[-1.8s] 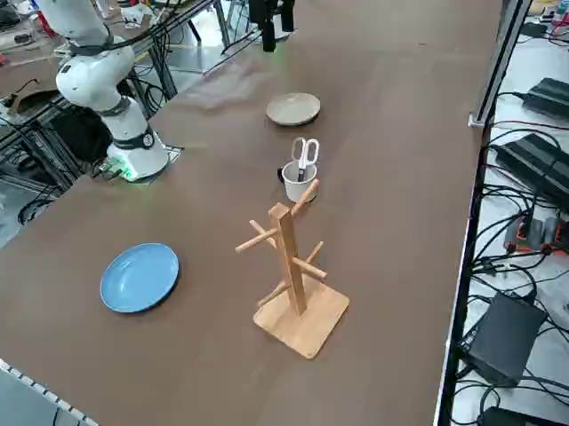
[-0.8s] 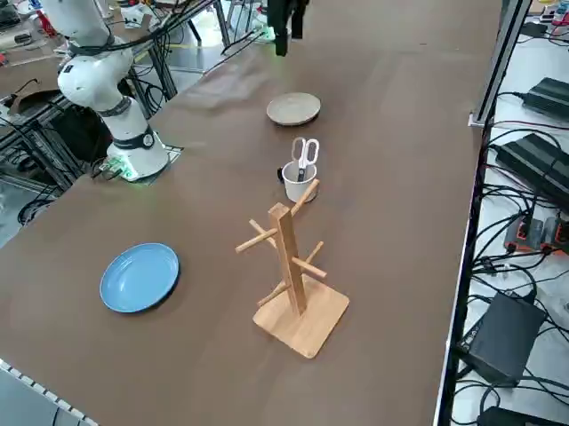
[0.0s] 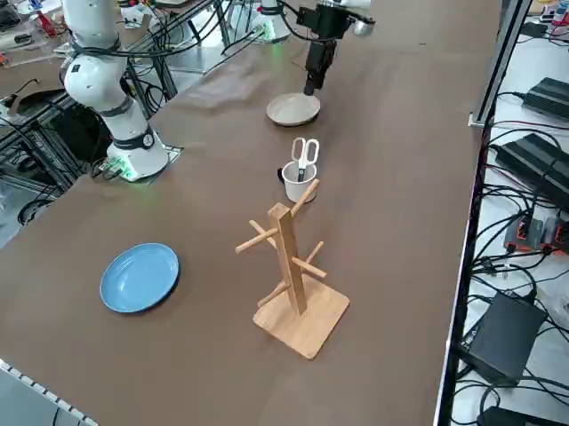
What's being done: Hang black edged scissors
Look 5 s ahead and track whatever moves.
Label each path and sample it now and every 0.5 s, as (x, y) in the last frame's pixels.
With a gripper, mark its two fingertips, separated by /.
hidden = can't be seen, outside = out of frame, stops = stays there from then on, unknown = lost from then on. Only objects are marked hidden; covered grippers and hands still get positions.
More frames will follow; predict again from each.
white-handled scissors: (303, 162) (303, 162) (303, 162) (303, 162) (303, 162) (303, 162) (304, 162) (304, 162) (305, 160) (307, 158) (312, 145)
gripper: (308, 94)/(318, 88) (312, 115)/(324, 112) (308, 131)/(323, 128) (301, 139)/(316, 136) (294, 143)/(308, 141) (295, 148)/(307, 146) (297, 151)/(305, 149) (299, 153)/(303, 152) (301, 151)/(303, 151) (303, 149)/(305, 148) (308, 143)/(310, 143)

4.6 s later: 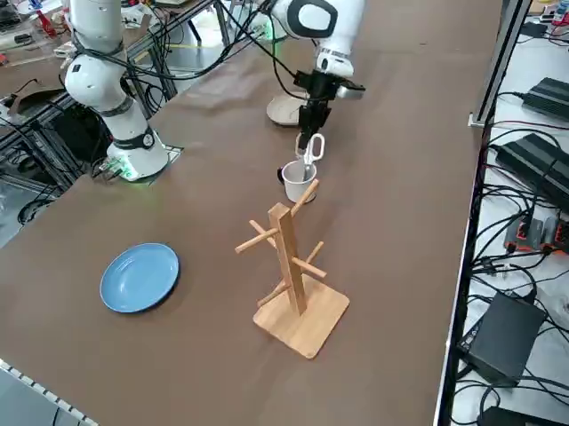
white-handled scissors: (308, 157) (314, 142) (320, 126) (325, 111) (325, 99) (321, 118) (317, 137) (321, 156) (324, 173) (318, 182) (313, 191)
gripper: (304, 148)/(306, 147) (309, 141)/(311, 141) (313, 127)/(315, 126) (319, 97)/(322, 97) (316, 88)/(321, 86) (307, 117)/(312, 114) (303, 129)/(308, 125) (308, 146)/(313, 141) (309, 162)/(315, 157) (303, 172)/(309, 167) (301, 179)/(306, 174)

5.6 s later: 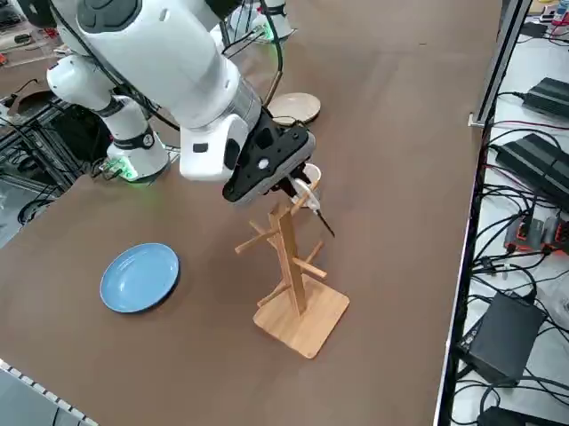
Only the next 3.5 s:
white-handled scissors: (309, 201) (302, 211) (298, 219) (297, 225) (299, 228) (296, 229) stops
gripper: (295, 189)/(301, 185) (290, 199)/(296, 195) (286, 206)/(292, 201) (280, 212)/(299, 198) (267, 217)/(308, 186) (290, 161)/(328, 130) (286, 89)/(315, 66) (280, 59)/(302, 40)

